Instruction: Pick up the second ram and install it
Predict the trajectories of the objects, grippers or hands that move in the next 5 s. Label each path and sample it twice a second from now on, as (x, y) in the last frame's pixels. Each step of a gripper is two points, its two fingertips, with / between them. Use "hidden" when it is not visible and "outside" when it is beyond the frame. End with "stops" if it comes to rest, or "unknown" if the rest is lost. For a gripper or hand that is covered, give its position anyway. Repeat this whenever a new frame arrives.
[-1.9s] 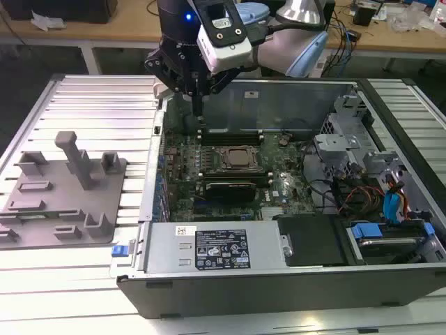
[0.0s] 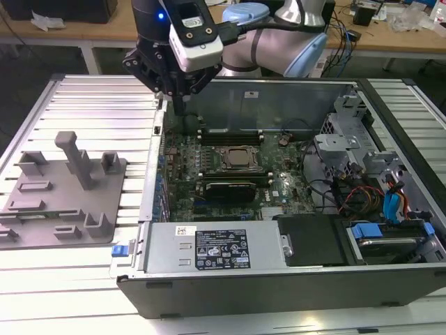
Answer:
gripper: (180, 122)/(180, 122) (169, 122)/(169, 122) (161, 122)/(161, 122) (150, 123)/(150, 123) (135, 123)/(135, 123) (123, 123)/(123, 123) (108, 124)/(108, 124) (89, 125)/(89, 125) (71, 124)/(71, 124) (55, 126)/(55, 126) (43, 128)/(43, 128)

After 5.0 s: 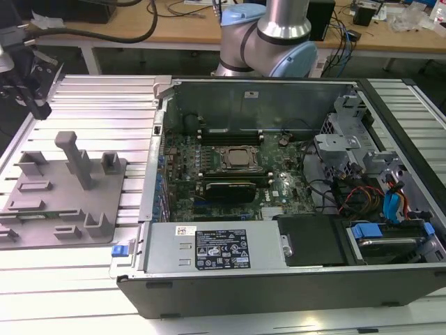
gripper: (43, 128)/(43, 128) (35, 130)/(35, 130) (28, 132)/(28, 132) (21, 138)/(21, 138) (17, 148)/(17, 148) (14, 159)/(14, 159) (13, 168)/(13, 168) stops

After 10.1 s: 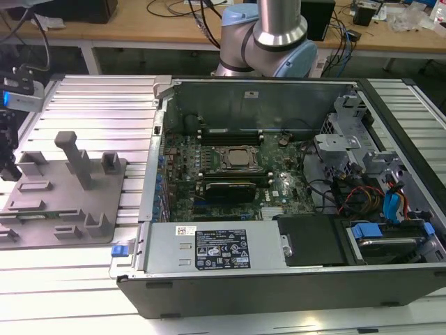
gripper: (14, 190)/(14, 190) (16, 197)/(16, 197) (18, 200)/(18, 200) (19, 203)/(19, 203) (22, 211)/(22, 211) (25, 215)/(25, 215) (26, 216)/(26, 216) (28, 211)/(24, 221) (28, 214)/(26, 223) (29, 216)/(27, 225) (30, 219)/(28, 228)

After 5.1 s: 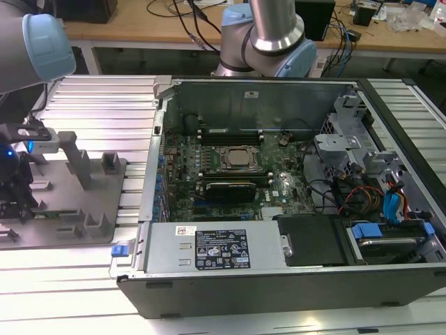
green RAM stick: (37, 215) (37, 215) (37, 215) (37, 215) (37, 214) (37, 214) (36, 213) (34, 212) (33, 210) (28, 204) (17, 189)
gripper: (30, 219)/(28, 228) (30, 220)/(28, 229) (30, 222)/(28, 227) (29, 222)/(28, 227) (30, 222)/(29, 227) (30, 223)/(29, 226) (29, 224)/(29, 224) (30, 224)/(30, 224) (30, 224)/(30, 224) (22, 216)/(22, 216) (9, 201)/(9, 201)

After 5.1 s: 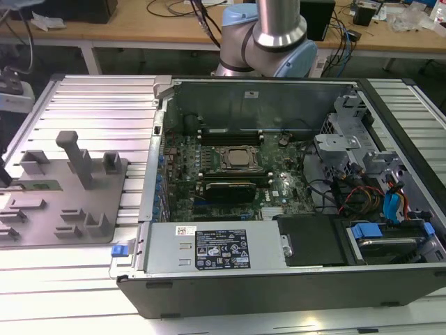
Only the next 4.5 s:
green RAM stick: (15, 186) (6, 174) (0, 159) (0, 141) (0, 127) (0, 120) (0, 118) (0, 116) stops
gripper: (7, 198)/(7, 198) outside outside outside outside outside outside outside outside outside

